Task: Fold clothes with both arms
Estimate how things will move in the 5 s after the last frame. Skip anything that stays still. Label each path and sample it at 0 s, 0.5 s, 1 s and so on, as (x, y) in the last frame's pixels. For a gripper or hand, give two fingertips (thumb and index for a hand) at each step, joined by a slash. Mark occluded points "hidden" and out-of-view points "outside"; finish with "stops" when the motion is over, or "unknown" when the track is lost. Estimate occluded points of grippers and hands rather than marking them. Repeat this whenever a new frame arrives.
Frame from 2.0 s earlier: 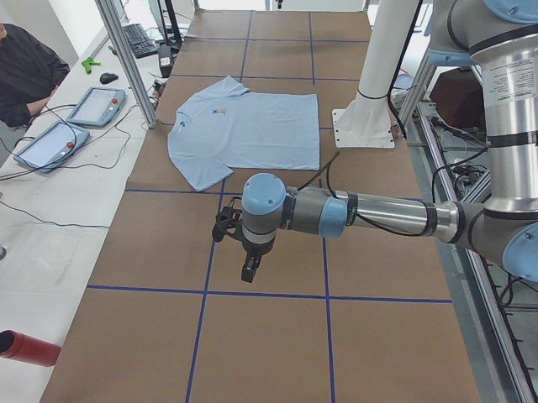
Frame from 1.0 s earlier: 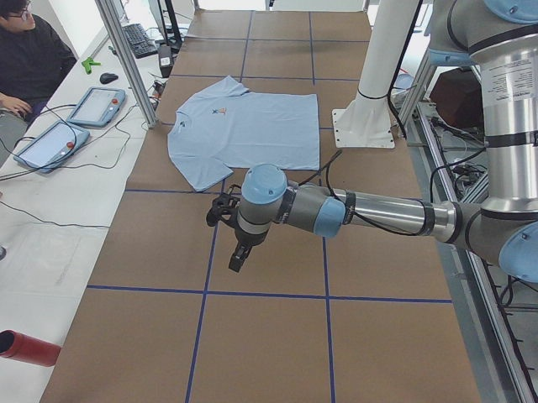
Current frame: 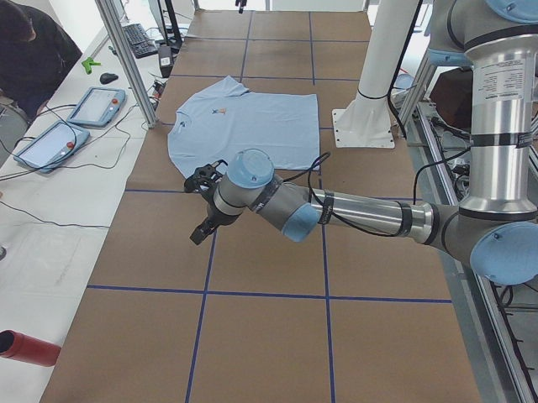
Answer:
hand on the left: outside outside outside outside outside (30, 91)/(32, 97) (44, 84)/(47, 89) (57, 76)/(62, 81) (58, 80)/(63, 81) (59, 83)/(64, 81) (58, 84)/(63, 82)
hand on the right: outside outside (36, 107)/(34, 114) outside outside outside outside (55, 72)/(52, 79) outside outside outside
robot's right gripper: (242, 13)/(238, 6) (226, 41)/(225, 36) (226, 68)/(226, 63) (226, 76)/(226, 72) (227, 78)/(227, 74) (228, 78)/(228, 76) (227, 78)/(227, 78) (219, 83)/(219, 83) (219, 92)/(219, 92) (220, 98)/(220, 98) (219, 99)/(219, 99)

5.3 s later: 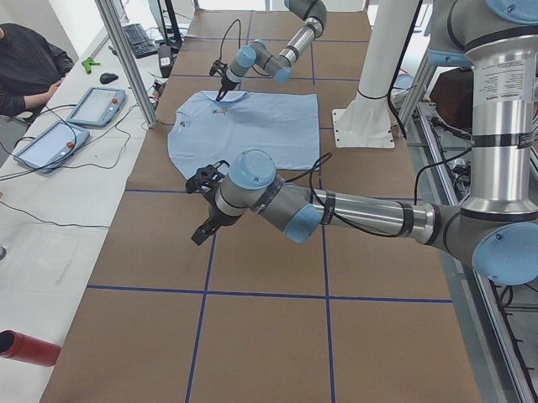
robot's left gripper: (200, 240)/(223, 220) (199, 239)/(222, 219) (193, 231)/(216, 212) (191, 214)/(207, 192) (194, 192)/(199, 173) (195, 185)/(196, 173) (193, 191)/(194, 180) (196, 193)/(196, 184) (200, 192)/(200, 186) (199, 183)/(199, 182) (203, 161)/(203, 161)
robot's right gripper: (218, 100)/(218, 100) (215, 102)/(217, 98) (210, 84)/(212, 72) (211, 44)/(209, 35) (220, 24)/(217, 17) stops

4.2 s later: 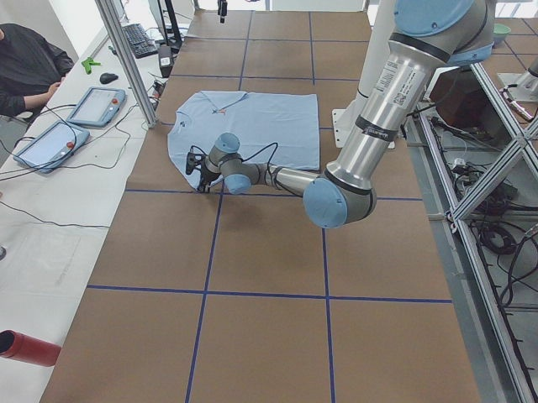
robot's left gripper: (200, 189)/(200, 189) (199, 175)/(199, 175) (206, 154)/(206, 154) (209, 144)/(209, 144) (214, 142)/(214, 142) (215, 142)/(215, 135) (226, 142)/(226, 126) (250, 141)/(251, 124) (284, 146)/(282, 128) (311, 162)/(306, 145) (316, 171)/(311, 158)
robot's right gripper: (222, 23)/(220, 16) (222, 23)/(220, 16) (222, 24)/(220, 16) (222, 24)/(220, 17) (222, 25)/(220, 18) (223, 28)/(221, 21) (238, 46)/(238, 38) (270, 66)/(272, 59) (300, 79)/(303, 73) (311, 83)/(314, 78) (311, 83)/(314, 79)

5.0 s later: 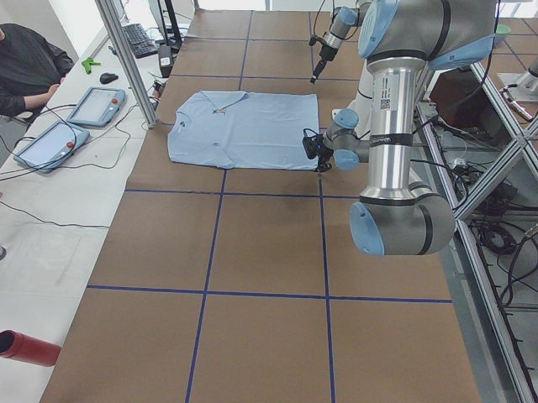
light blue t-shirt: (244, 130) (244, 130) (244, 130) (244, 130) (243, 129) (243, 129) (243, 129) (242, 127) (257, 128) (262, 129) (256, 131)
robot's left gripper: (316, 171)/(312, 159) (316, 170)/(313, 160) (315, 166)/(314, 163) (315, 161)/(315, 161) (315, 159)/(315, 158) (315, 158)/(315, 157) (315, 157)/(315, 157) (315, 153)/(315, 153) (333, 115)/(333, 115) (325, 100)/(325, 100) (279, 110)/(279, 109)
robot's right gripper: (311, 83)/(314, 79) (311, 83)/(314, 79) (311, 84)/(314, 80) (311, 91)/(315, 87) (311, 95)/(314, 91) (312, 97)/(314, 93) (312, 97)/(313, 95) (311, 92)/(311, 92) (319, 63)/(319, 63) (309, 54)/(309, 54) (273, 56)/(273, 56)

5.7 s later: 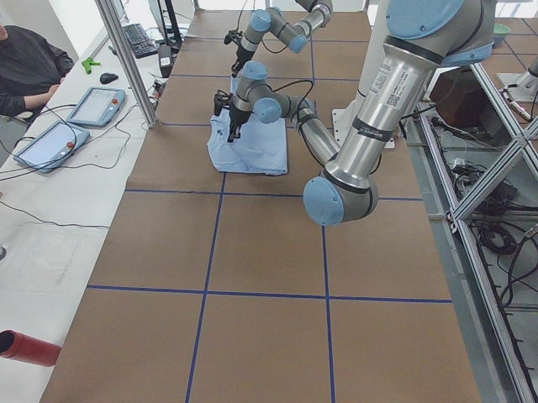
light blue t-shirt: (248, 133) (248, 134) (248, 135) (248, 135) (248, 135) (248, 135) (248, 135) (248, 135) (244, 139) (239, 144) (232, 150)
robot's left gripper: (231, 140)/(231, 140) (219, 158)/(219, 158) (218, 162)/(218, 160) (229, 158)/(229, 144) (264, 162)/(264, 144) (281, 170)/(279, 158) (284, 173)/(283, 164) (284, 170)/(283, 168) (282, 169)/(282, 169) (260, 179)/(260, 179) (215, 190)/(215, 190)
robot's right gripper: (234, 76)/(234, 76) (230, 85)/(230, 85) (230, 88)/(231, 87) (227, 88)/(231, 79) (234, 85)/(236, 77) stops

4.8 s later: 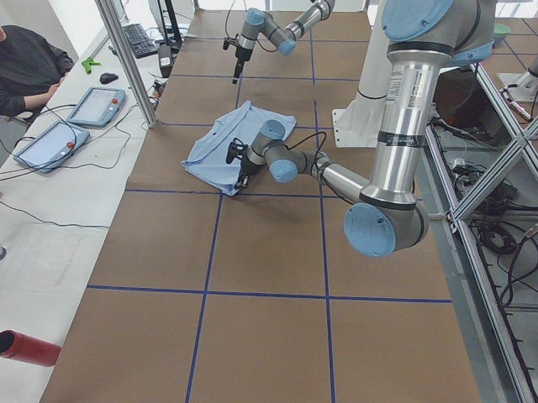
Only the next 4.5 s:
light blue t-shirt: (236, 147) (228, 154) (219, 160) (213, 165) (213, 165) (213, 165) (213, 165) (213, 165) (214, 164) (221, 154)
hand on the left: (55, 86)/(60, 86) (52, 91)/(56, 91) (49, 95)/(52, 96) (46, 99)/(50, 101) stops
robot's left gripper: (239, 187)/(239, 187) (188, 194)/(188, 194) (164, 202)/(165, 201) (177, 194)/(184, 180) (183, 191)/(192, 174) stops
robot's right gripper: (234, 84)/(236, 76) (234, 84)/(236, 76) (234, 85)/(236, 78) (227, 102)/(233, 95) (228, 125)/(233, 118) (231, 133)/(235, 127) (233, 134)/(236, 127) (234, 134)/(237, 128) (235, 131)/(235, 131) (242, 119)/(242, 119)

